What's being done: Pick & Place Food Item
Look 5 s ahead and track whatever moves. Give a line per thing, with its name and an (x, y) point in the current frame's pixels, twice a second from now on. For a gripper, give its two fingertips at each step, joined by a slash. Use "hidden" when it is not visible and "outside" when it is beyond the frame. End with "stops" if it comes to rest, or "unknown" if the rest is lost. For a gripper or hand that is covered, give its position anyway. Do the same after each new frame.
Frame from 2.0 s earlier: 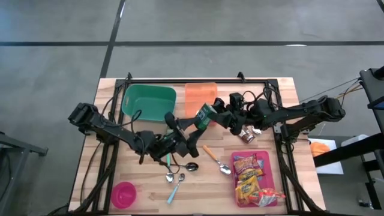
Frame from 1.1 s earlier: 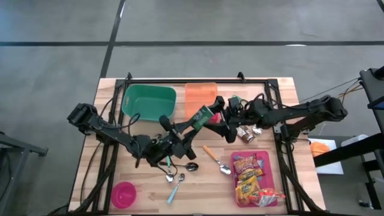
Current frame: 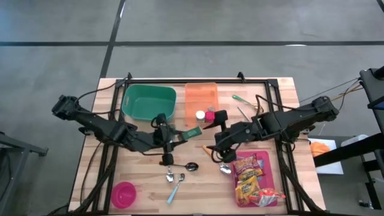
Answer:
green spice bottle with black cap: (190, 134) (190, 137) (190, 140) (190, 142) (189, 144) (190, 143) (190, 143) (190, 133) (189, 119) (189, 106) hidden
robot's left gripper: (186, 133)/(187, 139) (187, 136)/(187, 142) (187, 141)/(187, 147) (188, 138)/(188, 150) (187, 135)/(187, 149) (187, 140)/(187, 145) (187, 140)/(187, 146) (186, 140)/(186, 145) (185, 120)/(187, 125) (184, 105)/(187, 108) (189, 100)/(193, 102)
robot's right gripper: (207, 147)/(204, 130) (199, 150)/(196, 133) (195, 147)/(192, 135) (195, 146)/(193, 140) (194, 148)/(193, 142) (195, 149)/(193, 143) (194, 149)/(193, 143) (196, 153)/(193, 140) (206, 150)/(204, 132) (228, 142)/(227, 124) (228, 143)/(227, 125)

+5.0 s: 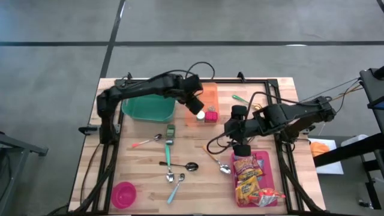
robot's left gripper: (189, 100)/(193, 102) (190, 104)/(193, 107) (188, 107)/(191, 109) (188, 108)/(191, 110) (189, 112)/(193, 114) (188, 115)/(192, 116) (187, 116)/(190, 118) (185, 115)/(194, 120) (184, 114)/(191, 118) (169, 118)/(173, 123) (153, 128)/(157, 134)
robot's right gripper: (228, 143)/(227, 125) (228, 143)/(227, 125) (215, 143)/(213, 125) (219, 138)/(219, 119) (233, 122)/(234, 105) (238, 118)/(238, 101) (236, 119)/(236, 102) stops

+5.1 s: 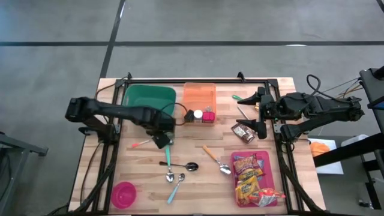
robot's left gripper: (154, 130)/(158, 135) (164, 132)/(170, 135) (162, 131)/(172, 136) (163, 138)/(173, 144) (165, 139)/(175, 145) (167, 140)/(172, 144) (167, 143)/(171, 148) (168, 144)/(170, 147) (171, 142)/(173, 144) (169, 138)/(178, 142) (168, 136)/(178, 140)
robot's right gripper: (236, 121)/(236, 104) (236, 121)/(236, 104) (236, 121)/(236, 104) (236, 121)/(236, 105) (236, 121)/(236, 105) (236, 121)/(236, 105) (236, 121)/(236, 105) (235, 121)/(236, 104) (229, 125)/(230, 108) (223, 137)/(223, 120) (225, 141)/(222, 124)

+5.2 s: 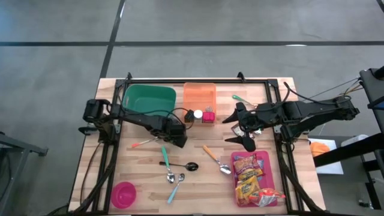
glass herb jar with green cap: hidden hidden hidden (185, 149) (186, 153) (188, 156) (190, 156) (193, 153) (193, 151) (189, 149) (189, 145)
robot's left gripper: (169, 138)/(176, 141) (168, 140)/(173, 144) (172, 150)/(175, 156) (177, 153)/(180, 160) (179, 154)/(181, 161) (182, 159)/(184, 167) (187, 158)/(188, 166) (190, 155)/(191, 163) (190, 153)/(192, 164) (188, 145)/(193, 158) (184, 137)/(191, 151)
robot's right gripper: (225, 141)/(222, 124) (225, 141)/(222, 125) (223, 141)/(220, 125) (215, 157)/(207, 141) (203, 160)/(200, 146) (200, 161)/(196, 146) (197, 158)/(194, 143) (197, 157)/(194, 145) (196, 155)/(195, 148) (195, 154)/(193, 146) (196, 147)/(194, 138)

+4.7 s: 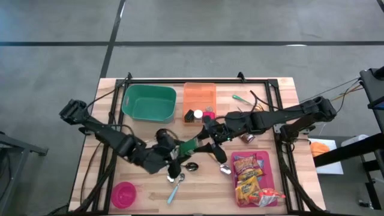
glass herb jar with green cap: (187, 148) (191, 143) (200, 139) (209, 135) (211, 133) (211, 131) (212, 130) (208, 123) (198, 108) (190, 89) (188, 79)
robot's left gripper: (185, 142)/(191, 155) (185, 136)/(192, 152) (189, 135)/(193, 153) (203, 131)/(199, 148) (203, 126)/(202, 143) (205, 129)/(203, 141) (204, 129)/(204, 139) (203, 124)/(204, 134) (190, 105)/(194, 113) (182, 84)/(187, 89) (182, 78)/(187, 83)
robot's right gripper: (194, 152)/(192, 144) (197, 146)/(195, 138) (209, 143)/(206, 133) (221, 138)/(217, 128) (219, 138)/(215, 128) (219, 137)/(215, 127) (219, 138)/(214, 125) (215, 134)/(212, 115) (218, 132)/(218, 114) (222, 137)/(224, 122) (223, 139)/(226, 125)

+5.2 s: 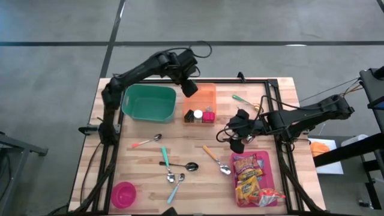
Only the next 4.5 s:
robot's left gripper: (185, 81)/(189, 87) (182, 91)/(185, 97) (184, 100)/(185, 106) (185, 102)/(186, 108) (187, 101)/(188, 107) (185, 102)/(186, 109) (186, 99)/(188, 108) (183, 97)/(186, 107) (173, 108)/(176, 119) (169, 133)/(168, 146)

